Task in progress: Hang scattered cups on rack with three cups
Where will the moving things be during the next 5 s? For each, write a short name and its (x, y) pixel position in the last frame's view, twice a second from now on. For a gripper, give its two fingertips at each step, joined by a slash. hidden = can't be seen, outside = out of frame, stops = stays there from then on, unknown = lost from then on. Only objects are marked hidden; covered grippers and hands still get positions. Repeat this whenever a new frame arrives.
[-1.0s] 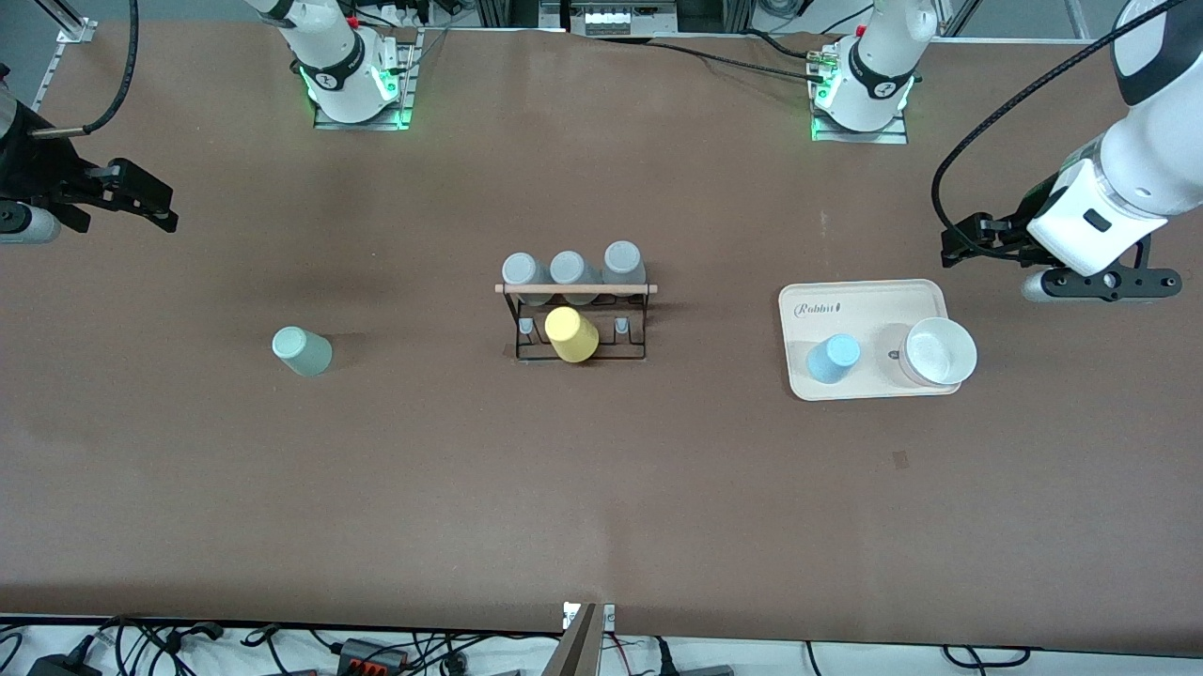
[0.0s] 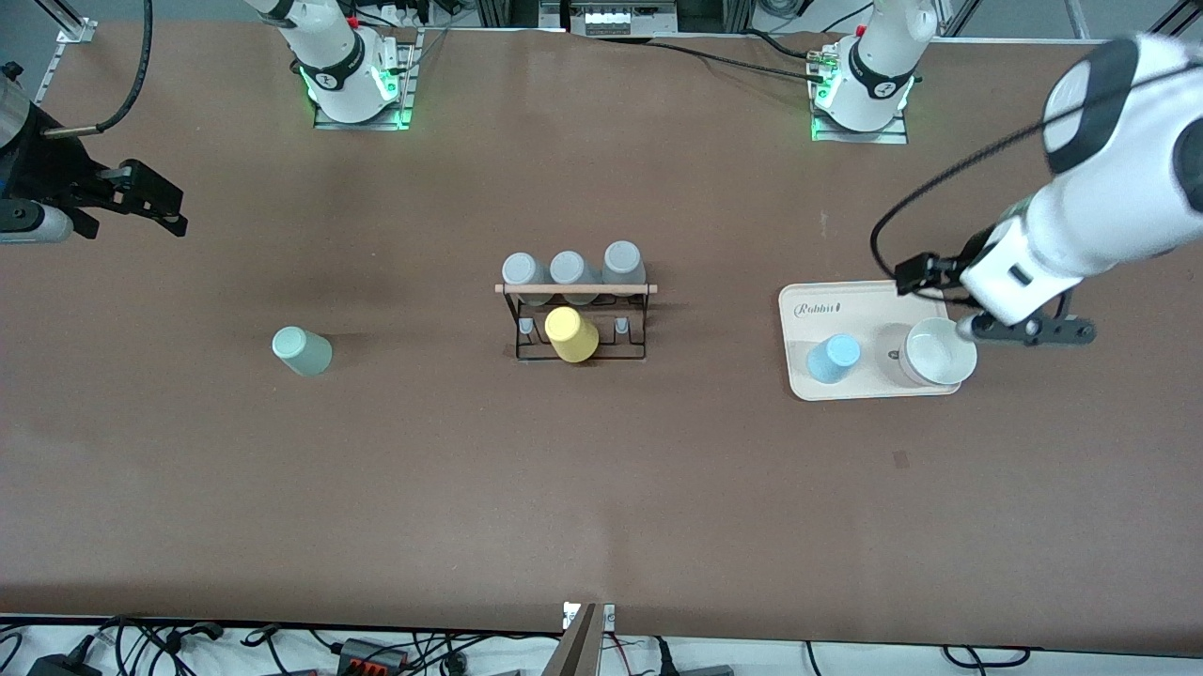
light blue cup: (833, 357) (833, 357) (833, 357) (833, 357) (829, 357) (789, 353) (691, 338) (642, 335) (618, 338) hidden (624, 336)
robot's left gripper: (901, 289)/(968, 292) (846, 359)/(902, 362) (809, 354)/(860, 360) (813, 352)/(858, 357) (819, 355)/(852, 359) (783, 346)/(819, 350) (683, 318)/(722, 320) (629, 318)/(668, 320) (606, 314)/(644, 317) (608, 320)/(644, 323) (633, 343)/(691, 343)
robot's right gripper: (99, 231)/(180, 230) (99, 231)/(180, 229) (99, 229)/(180, 230) (109, 233)/(188, 234) (109, 233)/(189, 234) (111, 233)/(189, 234) (148, 261)/(220, 263) (207, 300)/(267, 302) (249, 335)/(302, 336) (261, 341)/(312, 340) (271, 344)/(304, 343)

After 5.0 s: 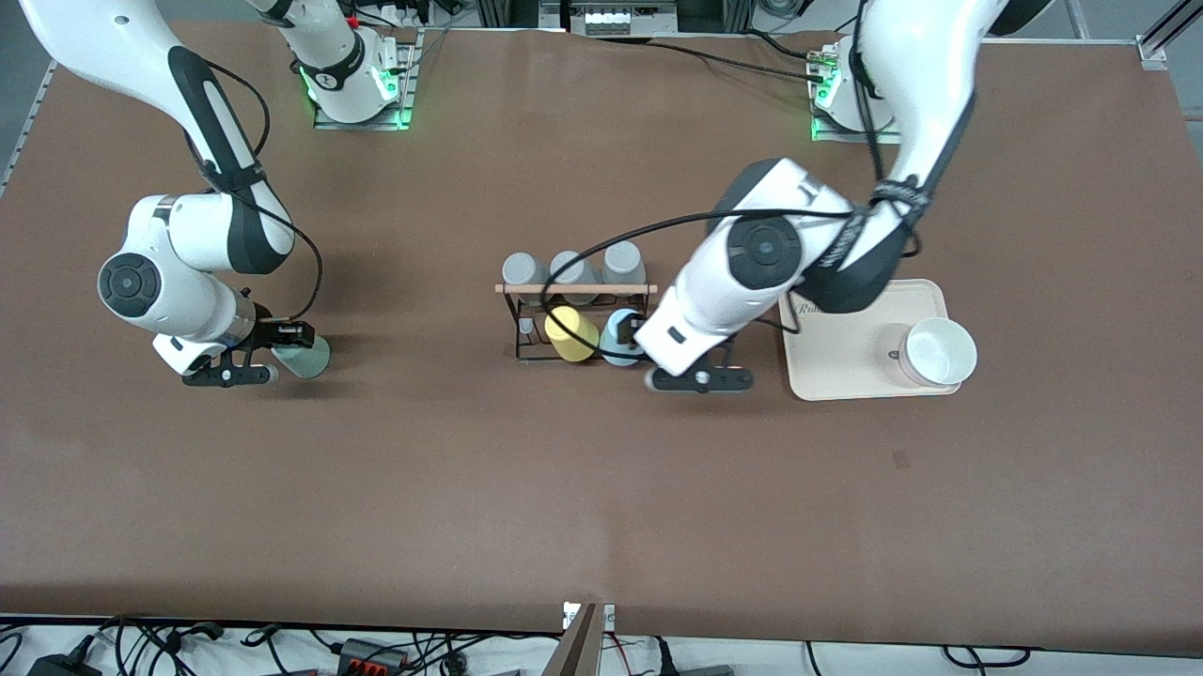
mint green cup: (301, 349) (298, 348) (362, 329) (448, 324) (505, 329) (524, 334) stops
robot's left gripper: (631, 342)/(690, 343) (810, 318)/(878, 312) (887, 292)/(958, 286) (903, 281)/(974, 285) (907, 258)/(978, 268) (938, 267)/(1010, 275) (943, 261)/(1015, 269) (950, 264)/(1023, 270) stops
robot's right gripper: (271, 344)/(304, 343) (265, 342)/(301, 340) (320, 319)/(361, 321) (438, 290)/(479, 297) (487, 303)/(526, 311) (500, 308)/(537, 315) (499, 310)/(538, 318) (481, 315)/(537, 327) (367, 340)/(429, 354) (162, 304)/(232, 316) (121, 231)/(196, 242)

